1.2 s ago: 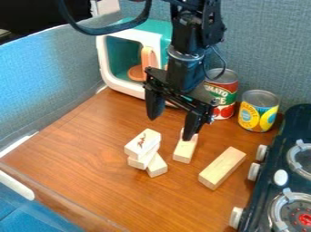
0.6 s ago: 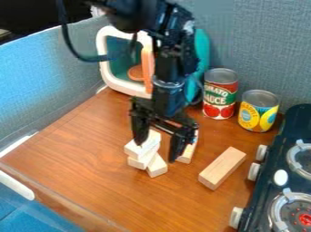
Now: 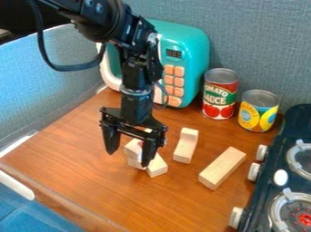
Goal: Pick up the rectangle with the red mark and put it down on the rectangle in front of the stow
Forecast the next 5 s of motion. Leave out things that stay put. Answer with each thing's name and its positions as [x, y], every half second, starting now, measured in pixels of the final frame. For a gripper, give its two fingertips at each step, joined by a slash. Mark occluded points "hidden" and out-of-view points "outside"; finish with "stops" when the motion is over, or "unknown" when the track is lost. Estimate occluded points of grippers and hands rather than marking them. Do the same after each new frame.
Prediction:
wooden block with red mark: [143, 144] [143, 144] [143, 144] [143, 144] [138, 142] [150, 118] [179, 108] [220, 119] [221, 137] [224, 156] [221, 164]
black robot gripper: [110, 154]/[144, 167] [110, 144]/[141, 159] [115, 128]/[144, 142] [116, 144]/[145, 157] [121, 149]/[140, 156] [133, 123]/[155, 135] [161, 111]/[184, 126] [204, 122]/[223, 137] [205, 139]/[223, 155] [207, 154]/[226, 174] [195, 156]/[221, 179]

